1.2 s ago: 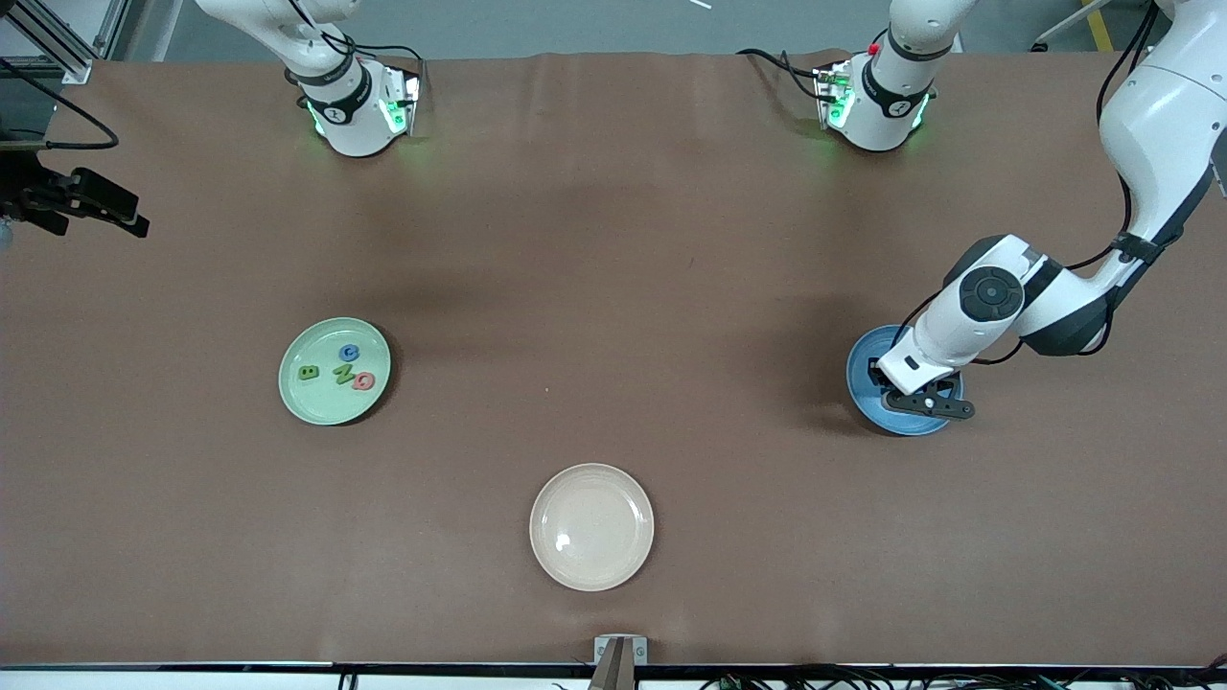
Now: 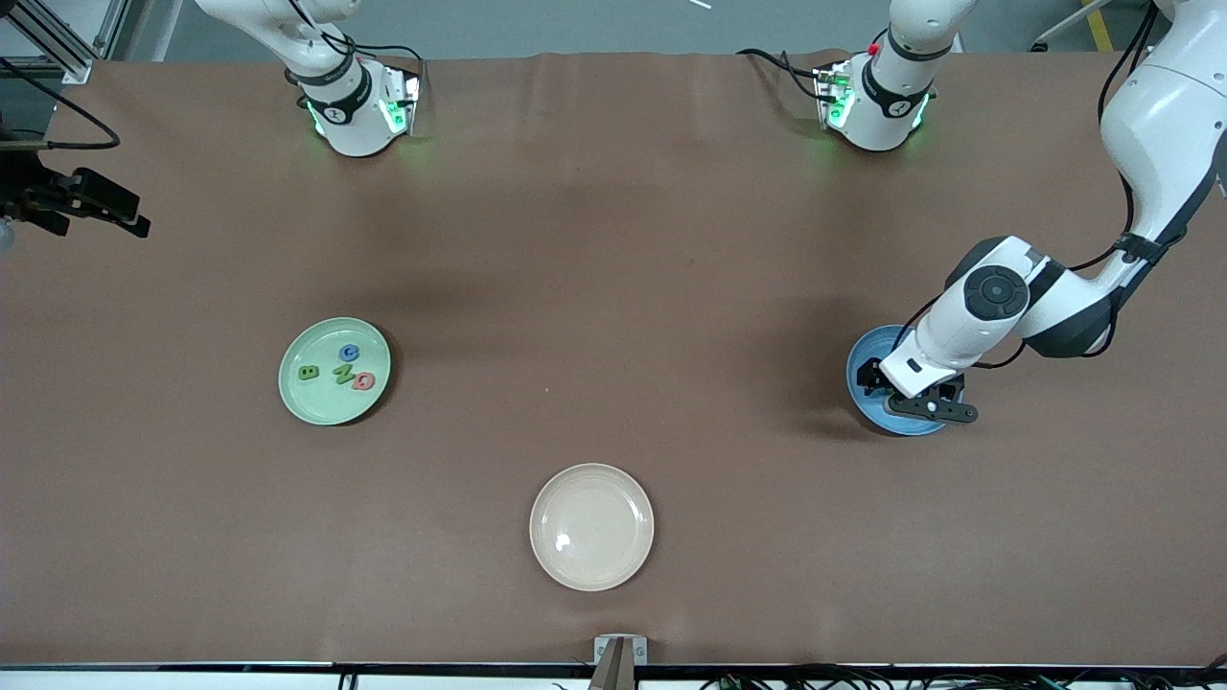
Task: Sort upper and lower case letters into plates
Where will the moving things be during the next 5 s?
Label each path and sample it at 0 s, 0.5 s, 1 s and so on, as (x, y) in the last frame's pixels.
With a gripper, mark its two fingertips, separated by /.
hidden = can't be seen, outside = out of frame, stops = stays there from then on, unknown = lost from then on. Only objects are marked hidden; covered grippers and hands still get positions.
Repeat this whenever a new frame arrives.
robot's left gripper: (870, 392)/(922, 400) (870, 394)/(923, 401) (885, 377)/(943, 385) (975, 323)/(1042, 332) (1082, 255)/(1166, 261) (1098, 251)/(1183, 255) (1098, 251)/(1183, 255) (1098, 252)/(1185, 256) (1098, 252)/(1185, 256) (1088, 254)/(1175, 258) (1074, 253)/(1160, 259)

